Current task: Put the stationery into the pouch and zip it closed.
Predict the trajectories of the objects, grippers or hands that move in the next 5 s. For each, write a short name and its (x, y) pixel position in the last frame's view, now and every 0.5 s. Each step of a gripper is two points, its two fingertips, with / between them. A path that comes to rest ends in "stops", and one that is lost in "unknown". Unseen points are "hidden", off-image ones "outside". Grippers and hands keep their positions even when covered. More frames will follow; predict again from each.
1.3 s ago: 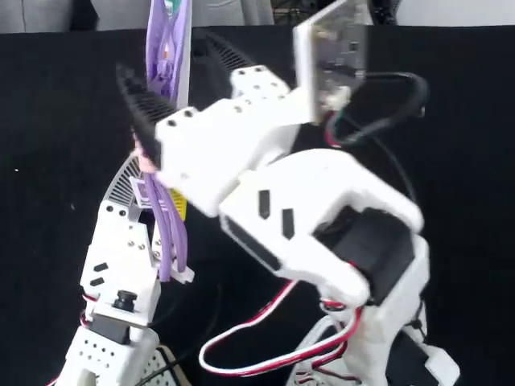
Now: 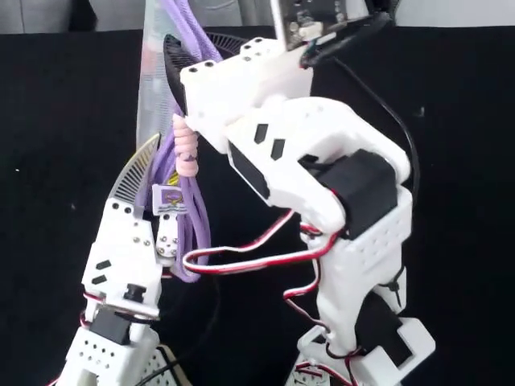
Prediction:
purple mesh zipper pouch: (171, 84) (175, 87) (180, 90) (186, 97) (202, 134) (219, 168) (225, 185) (227, 197) (235, 199) (238, 199) (241, 199)
green marker with white cap: (163, 16) (159, 26) (156, 36) (156, 48) (173, 86) (190, 125) (198, 148) (203, 163) (209, 163) (217, 162) (224, 161)
orange carrot pen: (153, 84) (156, 89) (160, 93) (169, 106) (196, 150) (213, 183) (221, 198) (225, 205) (229, 205) stops
left gripper: (159, 133)/(169, 137) (133, 151)/(152, 149) (106, 169)/(135, 161) (76, 186)/(112, 173) (57, 200)/(92, 182) (71, 192)/(104, 179) (99, 163)/(131, 158) (129, 129)/(164, 128) (157, 135)/(186, 133) (172, 130)/(199, 129) (188, 126)/(211, 125)
right gripper: (168, 35)/(185, 33) (165, 37)/(182, 33) (162, 39)/(178, 34) (163, 41)/(179, 35) (179, 77)/(193, 69) (197, 122)/(210, 114) (209, 152)/(221, 144) (216, 177)/(228, 169) (225, 173)/(237, 165) (227, 174)/(239, 166) (230, 176)/(241, 168)

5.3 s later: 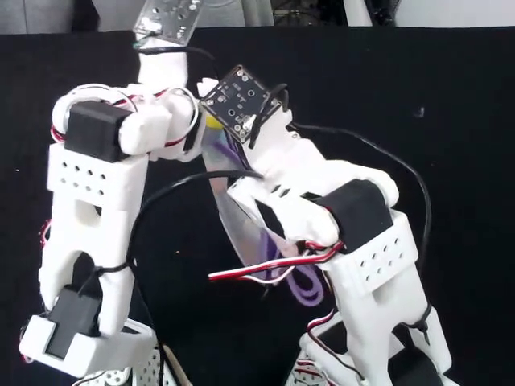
purple mesh zipper pouch: (243, 199) (244, 203) (245, 205) (245, 205) (245, 205) (244, 206) (237, 205) (225, 185) (213, 165) (202, 148) (190, 131)
green marker with white cap: (229, 161) (228, 167) (228, 172) (228, 172) (228, 173) (238, 199) (237, 201) (225, 183) (212, 164) (199, 149) (186, 134)
orange carrot pen: (233, 207) (235, 212) (237, 216) (237, 216) (237, 216) (237, 216) (232, 216) (220, 198) (208, 181) (194, 167) (180, 153)
left gripper: (197, 123)/(219, 122) (195, 133)/(216, 130) (192, 138)/(213, 135) (191, 136)/(211, 133) (189, 135)/(209, 132) (208, 154)/(229, 151) (80, 96)/(109, 88) (104, 162)/(142, 163) (127, 228)/(174, 238) (163, 222)/(208, 232) (200, 215)/(241, 226)
right gripper: (231, 177)/(242, 169) (236, 187)/(248, 179) (240, 193)/(251, 185) (240, 194)/(252, 186) (241, 195)/(252, 187) (242, 197)/(253, 189) (237, 194)/(249, 186) (222, 163)/(234, 156) (206, 133)/(219, 125) (193, 115)/(206, 108) (181, 97)/(194, 91)

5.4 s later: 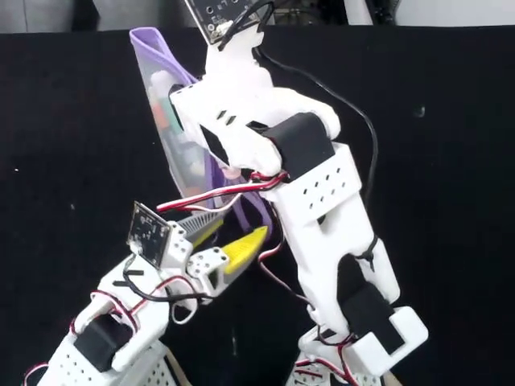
purple mesh zipper pouch: (183, 121) (167, 125) (175, 118) (190, 111) (216, 144) (245, 184) (239, 187) (234, 184) stops
green marker with white cap: (178, 125) (162, 129) (172, 121) (189, 111) (212, 135) (248, 169) (245, 182) (238, 181) (235, 181) (235, 180) (238, 178)
orange carrot pen: (171, 145) (158, 152) (165, 144) (179, 131) (206, 158) (232, 187) hidden (232, 185) stops
left gripper: (226, 212)/(267, 227) (237, 191)/(250, 201) (227, 197)/(233, 202) (190, 214)/(196, 216) (150, 197)/(159, 198) (135, 188)/(144, 190) (106, 175)/(115, 179) (95, 168)/(105, 171) (101, 167)/(110, 170) (102, 161)/(111, 165) (102, 160)/(112, 163)
right gripper: (173, 86)/(187, 80) (157, 92)/(171, 87) (171, 85)/(185, 80) (189, 75)/(203, 71) (202, 96)/(216, 89) (212, 82)/(251, 72) (255, 105)/(303, 87) (262, 187)/(304, 157) (227, 229)/(268, 192) (209, 248)/(246, 203) (214, 241)/(251, 197)

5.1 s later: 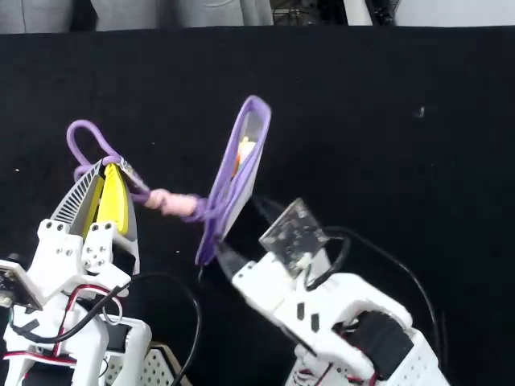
purple mesh zipper pouch: (235, 180) (232, 181) (215, 185) (189, 192) (183, 201) (176, 201) (177, 210) (180, 220) (185, 229) stops
green marker with white cap: (238, 177) (234, 177) (223, 182) (206, 191) (198, 203) (191, 205) (187, 208) (185, 211) (186, 218) stops
orange carrot pen: (229, 183) (226, 183) (213, 187) (193, 195) (189, 201) (175, 206) hidden hidden hidden hidden hidden
left gripper: (102, 160)/(112, 163) (98, 164)/(107, 167) (83, 165)/(94, 170) (62, 165)/(75, 171) (55, 122)/(68, 129) (53, 123)/(66, 130) (82, 127)/(94, 135) (117, 127)/(128, 138) (145, 127)/(155, 138) (150, 125)/(159, 135) (148, 119)/(158, 129)
right gripper: (216, 239)/(253, 195) (242, 238)/(282, 197) (232, 243)/(271, 201) (198, 253)/(233, 206) (167, 265)/(198, 214) (192, 211)/(233, 171) (200, 186)/(244, 151) (200, 173)/(244, 140) (217, 176)/(263, 141) (225, 245)/(267, 190) (200, 293)/(228, 230)

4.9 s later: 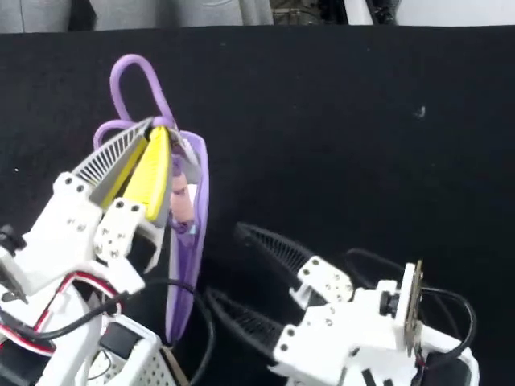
purple mesh zipper pouch: (188, 232) (180, 231) (172, 229) (173, 233) (173, 232) (178, 230) (186, 227) (177, 233) (177, 242) (181, 236) (207, 223)
green marker with white cap: (189, 221) (180, 220) (173, 218) (174, 223) (174, 222) (177, 224) (182, 227) (174, 226) (176, 230) (180, 226) (197, 226)
orange carrot pen: hidden hidden (167, 231) (170, 231) (171, 230) (173, 232) (178, 237) (171, 238) hidden hidden (193, 242)
left gripper: (153, 117)/(163, 126) (130, 127)/(141, 138) (114, 142)/(126, 152) (127, 137)/(138, 147) (128, 134)/(139, 144) (122, 140)/(134, 149) (113, 150)/(125, 160) (107, 157)/(119, 167) (135, 152)/(146, 161) (142, 150)/(153, 159) (134, 157)/(145, 166)
right gripper: (207, 289)/(237, 226) (171, 306)/(194, 249) (190, 249)/(226, 208) (172, 267)/(205, 213) (169, 271)/(201, 219) (183, 263)/(218, 215) (208, 248)/(245, 204) (204, 256)/(240, 208) (174, 298)/(200, 237) (169, 288)/(207, 237) (206, 227)/(252, 190)

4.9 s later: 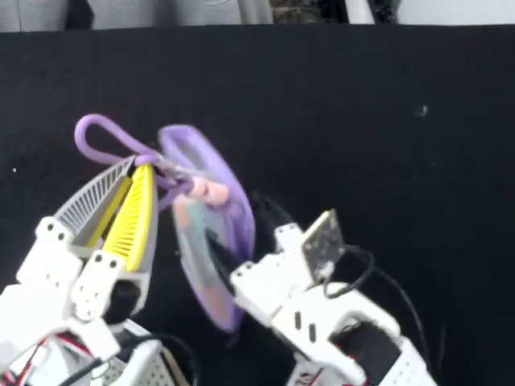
purple mesh zipper pouch: (209, 225) (200, 216) (201, 217) (203, 227) (209, 233) (209, 233) (213, 230) (219, 226) (223, 223) stops
green marker with white cap: (200, 229) (189, 216) (189, 216) (193, 229) (200, 236) (200, 234) (204, 231) (209, 225) (211, 222) stops
orange carrot pen: (194, 244) (190, 236) (191, 236) (194, 245) (200, 251) (200, 250) (202, 247) (204, 242) (206, 240) stops
left gripper: (135, 155)/(146, 165) (127, 164)/(138, 171) (128, 165)/(139, 172) (124, 168)/(135, 176) (50, 179)/(64, 182) (113, 207)/(137, 214) (160, 256)/(189, 281) (185, 282)/(211, 316) (200, 268)/(219, 300) (211, 245)/(222, 275) (218, 228)/(223, 245)
right gripper: (206, 231)/(253, 193) (205, 213)/(244, 180) (203, 204)/(237, 171) (207, 220)/(226, 194) (216, 228)/(228, 211) (216, 225)/(228, 212) (220, 221)/(234, 210) (226, 213)/(244, 204) (229, 209)/(248, 201) stops

